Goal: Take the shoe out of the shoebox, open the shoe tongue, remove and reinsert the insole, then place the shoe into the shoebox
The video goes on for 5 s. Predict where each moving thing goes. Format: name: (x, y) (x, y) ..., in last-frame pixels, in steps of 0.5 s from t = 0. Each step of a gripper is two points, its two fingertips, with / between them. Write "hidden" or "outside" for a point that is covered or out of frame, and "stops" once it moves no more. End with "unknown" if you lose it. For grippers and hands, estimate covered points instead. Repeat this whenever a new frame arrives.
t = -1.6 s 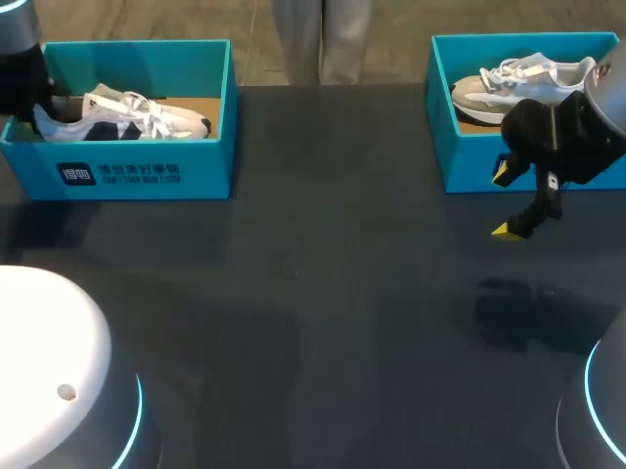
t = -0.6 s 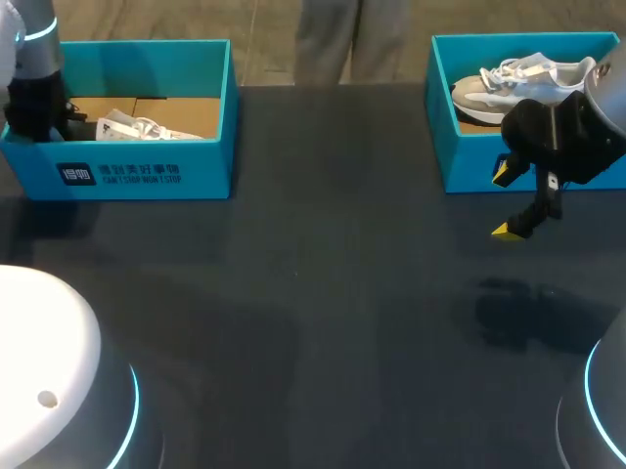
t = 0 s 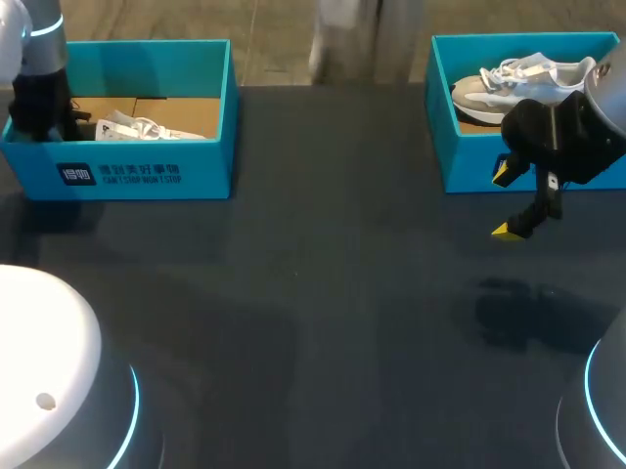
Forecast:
robot's left gripper: (69, 154)/(50, 151) (67, 133)/(43, 130) (56, 110)/(33, 111) (64, 91)/(15, 104) (86, 87)/(41, 109) stops
robot's right gripper: (499, 235)/(499, 188) (499, 235)/(499, 188) (499, 235)/(499, 188) (499, 235)/(499, 188) (501, 234)/(501, 187) (538, 174)/(550, 134) (532, 127)/(565, 100) (535, 135)/(569, 109) (535, 115)/(579, 98) (542, 78)/(590, 75) (557, 62)/(602, 62)

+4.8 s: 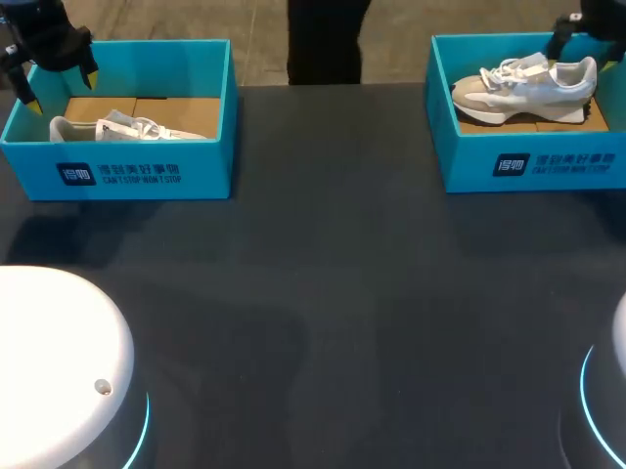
white and beige sneaker: (526, 91) (526, 91) (526, 91) (526, 91) (526, 91) (526, 91) (527, 90) (528, 90) (531, 80) (536, 62) (540, 34)
robot's right gripper: (551, 66)/(597, 67) (558, 60)/(603, 60) (572, 54)/(619, 55) (574, 54)/(619, 55) (583, 67)/(604, 68) (582, 81)/(604, 80) (578, 93)/(601, 93) (581, 98)/(597, 97) (590, 97)/(598, 96) (602, 68)/(611, 67) (614, 37)/(624, 36)

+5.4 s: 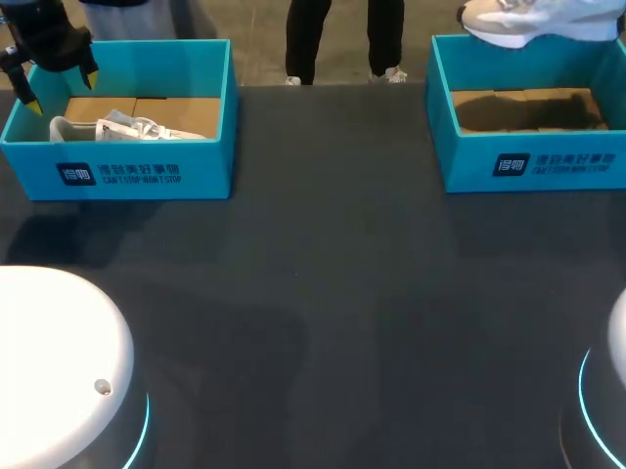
white and beige sneaker: (544, 12) (532, 14) (518, 21) (491, 46) (460, 68) (446, 77) (442, 78) (438, 83) (430, 94) (408, 116) (395, 129)
robot's right gripper: (622, 7)/outside outside (603, 14)/(614, 13) (577, 34)/(587, 32) (546, 62)/(557, 60) (532, 70)/(544, 68) (531, 71)/(542, 69) (531, 71)/(542, 69) (522, 84)/(534, 82) (503, 101)/(514, 99) (483, 121)/(495, 120)

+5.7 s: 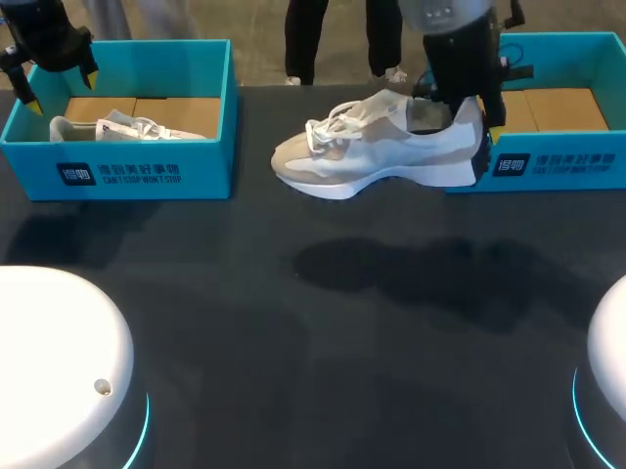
white and beige sneaker: (381, 146) (375, 158) (370, 177) (369, 204) (367, 229) (361, 244) (354, 255) stops
robot's right gripper: (480, 143)/(492, 142) (478, 143)/(490, 142) (462, 174)/(473, 172) (459, 199)/(469, 198) (453, 225)/(463, 225) (446, 243)/(455, 243) (436, 257)/(446, 257) (421, 253)/(452, 253) (403, 228)/(454, 215) (400, 208)/(440, 179) (409, 214)/(428, 174)

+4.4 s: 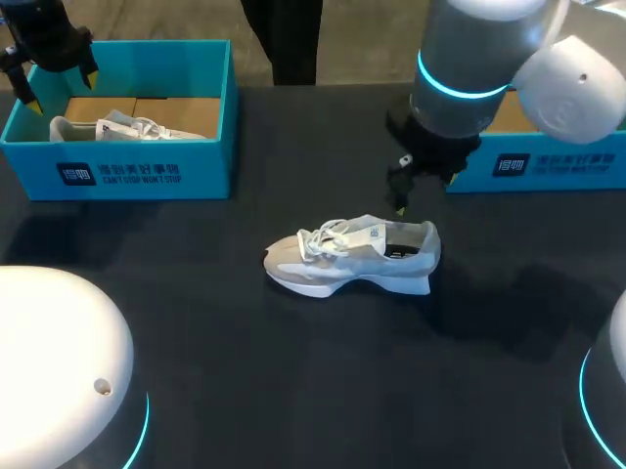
robot's right gripper: (401, 210)/(444, 184) (406, 212)/(430, 175) (418, 214)/(427, 174) (419, 215)/(428, 174) (453, 221)/(451, 181) (477, 235)/(473, 194) (490, 262)/(486, 221) (475, 271)/(471, 231) (458, 275)/(455, 236) (434, 275)/(434, 237) (420, 281)/(422, 243)

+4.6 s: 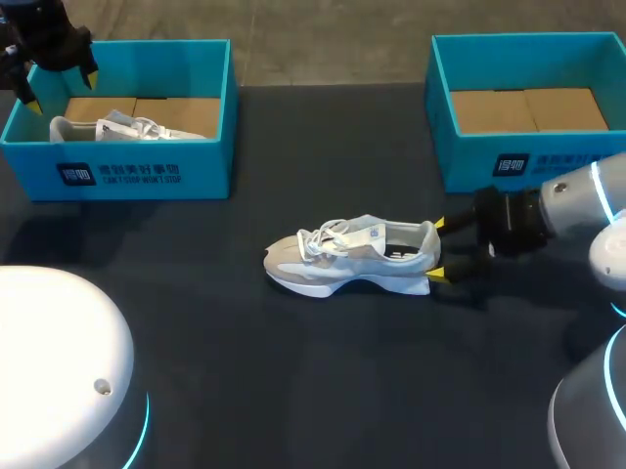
robot's left gripper: (86, 87)/(40, 110) (86, 87)/(40, 110) (86, 87)/(40, 110) (86, 87)/(40, 110) (86, 87)/(40, 110) (86, 87)/(40, 110) (85, 88)/(41, 111) (105, 85)/(80, 115) (132, 94)/(135, 129) (148, 105)/(178, 135) (141, 110)/(180, 135)
robot's right gripper: (430, 275)/(431, 237) (418, 282)/(420, 243) (409, 284)/(411, 246) (408, 285)/(407, 249) stops

